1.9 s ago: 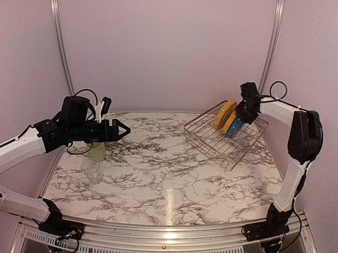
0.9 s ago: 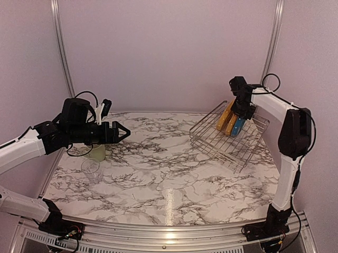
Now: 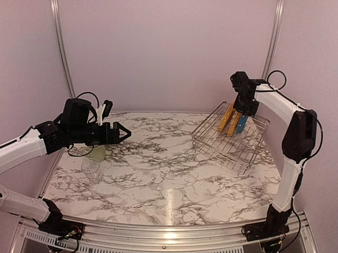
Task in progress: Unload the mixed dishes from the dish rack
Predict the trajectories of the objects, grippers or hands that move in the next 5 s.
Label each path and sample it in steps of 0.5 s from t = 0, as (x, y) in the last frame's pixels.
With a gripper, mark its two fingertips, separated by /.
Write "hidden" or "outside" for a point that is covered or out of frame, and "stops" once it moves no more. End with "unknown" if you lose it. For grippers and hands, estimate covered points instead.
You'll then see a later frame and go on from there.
blue polka-dot plate: (243, 121) (245, 125) (245, 130) (249, 132) (243, 121) (215, 121) (159, 156) (143, 164) (139, 169) stops
robot's left gripper: (117, 136)/(130, 134) (118, 136)/(131, 135) (121, 138)/(134, 136) (124, 139)/(138, 137) (129, 140)/(142, 138) (128, 133)/(141, 128) (101, 115)/(115, 107) (101, 120)/(116, 113) (103, 122)/(118, 115) (106, 125)/(121, 118) (106, 124)/(121, 118)
robot's right gripper: (244, 111)/(248, 113) (253, 109)/(256, 110) (251, 117)/(255, 118) (258, 118)/(261, 120) (261, 114)/(264, 116) (227, 103)/(230, 104) (167, 142)/(170, 143) (147, 155)/(150, 155) (148, 159)/(154, 160) (148, 153)/(162, 152) (177, 106)/(198, 104)

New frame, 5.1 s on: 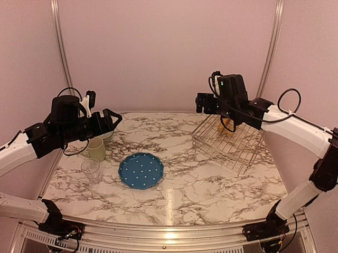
yellow polka-dot plate: (228, 116) (228, 116) (228, 116) (228, 116) (228, 116) (228, 116) (228, 116) (227, 117) (227, 119) (226, 119) (222, 121)
robot's right gripper: (197, 100)/(219, 102) (239, 108)/(256, 118) (239, 108)/(253, 118) (238, 112)/(247, 120) (238, 117)/(244, 123) (238, 117)/(243, 121) (239, 117)/(243, 120) (237, 115)/(241, 116) (237, 116)/(240, 117) (236, 116)/(240, 117) (236, 113)/(239, 114)

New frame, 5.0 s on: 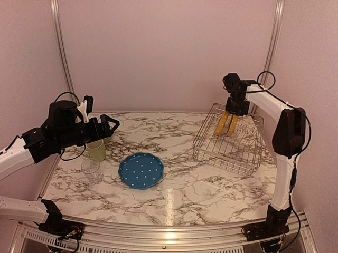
yellow polka-dot plate: (233, 122) (234, 122) (236, 122) (238, 121) (240, 120) (244, 117) (248, 106) (209, 98) (162, 141) (150, 160) (145, 164)
wire dish rack: (229, 140) (230, 140) (233, 141) (234, 142) stops
robot's left gripper: (103, 129)/(119, 123) (104, 130)/(120, 125) (105, 131)/(121, 125) (107, 132)/(123, 127) (109, 132)/(125, 126) (109, 132)/(125, 126) (111, 133)/(126, 128) (109, 131)/(124, 125) (104, 126)/(119, 119) (105, 127)/(120, 120) (106, 128)/(121, 121)
robot's right gripper: (236, 113)/(239, 114) (237, 112)/(241, 112) (240, 112)/(244, 113) (240, 111)/(244, 112) (243, 109)/(247, 109) (245, 110)/(249, 111) (260, 102)/(264, 103) (217, 94)/(220, 95) (171, 138)/(174, 139) (160, 154)/(163, 155) (156, 157)/(158, 158)

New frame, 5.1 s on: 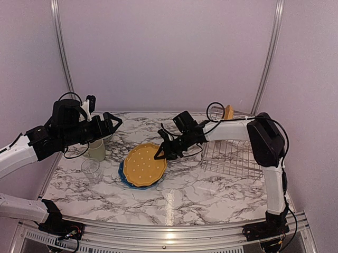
robot's right gripper: (155, 158)/(157, 159) (152, 158)/(154, 160) (152, 161)/(158, 162) (153, 157)/(162, 158) (151, 156)/(163, 156) (172, 117)/(191, 115) (221, 105)/(240, 112) (222, 118)/(235, 123) (224, 117)/(234, 121) (226, 119)/(232, 121) (228, 120)/(231, 120)

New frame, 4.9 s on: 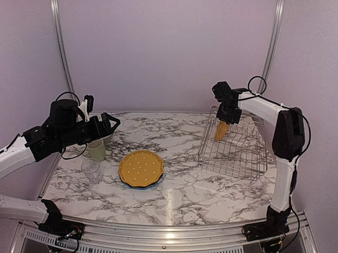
yellow polka-dot plate: (223, 125) (223, 124) (224, 122) (229, 118) (232, 110) (202, 109) (170, 136) (153, 160) (144, 161) (141, 162) (141, 165)
robot's right gripper: (228, 120)/(231, 121) (226, 119)/(229, 119) (226, 114)/(230, 114) (232, 108)/(235, 109) (238, 107)/(242, 108) (214, 106)/(216, 107) (178, 134)/(180, 135) (164, 155)/(166, 157) (155, 157)/(157, 158) (152, 158)/(155, 159) (151, 159)/(162, 162)

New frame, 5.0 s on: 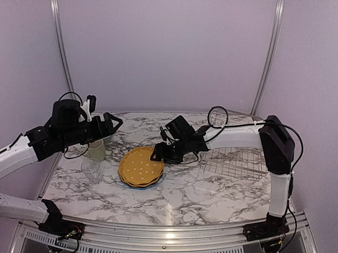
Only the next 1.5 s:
robot's left gripper: (106, 129)/(122, 122) (100, 121)/(117, 114) (56, 78)/(74, 68) (23, 68)/(39, 57)
robot's right gripper: (151, 159)/(163, 162) (162, 145)/(181, 144) (207, 89)/(231, 88) (243, 53)/(268, 55)

